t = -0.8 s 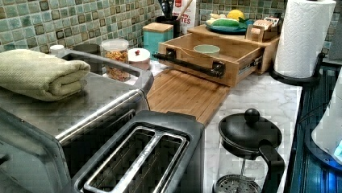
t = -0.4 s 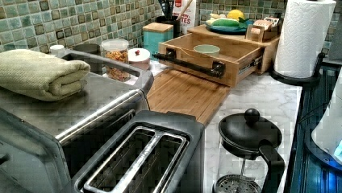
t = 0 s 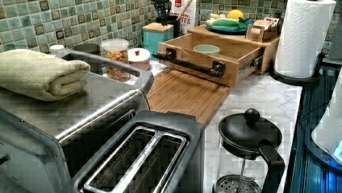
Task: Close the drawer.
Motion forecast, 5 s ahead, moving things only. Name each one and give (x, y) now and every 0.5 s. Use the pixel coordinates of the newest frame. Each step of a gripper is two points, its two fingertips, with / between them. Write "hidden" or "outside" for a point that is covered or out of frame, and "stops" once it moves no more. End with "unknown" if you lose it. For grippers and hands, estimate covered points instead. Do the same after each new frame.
wooden drawer with black handle: (210, 58) (210, 58) (210, 58) (210, 58) (210, 58) (210, 58) (212, 57) (216, 55) (220, 53) (230, 48) (233, 47)
light green cup: (206, 53) (206, 53) (206, 53) (206, 53) (206, 53) (206, 53) (208, 52) (212, 50) (216, 49) hidden hidden
black robot gripper: (163, 25)/(165, 25) (161, 39)/(163, 39) (163, 56)/(166, 55) (164, 65)/(167, 64) (166, 71)/(169, 70) (175, 76)/(178, 75) (182, 78)/(186, 77) (188, 74)/(191, 74) (193, 71)/(197, 70) (207, 63)/(209, 62) (211, 61)/(214, 60)

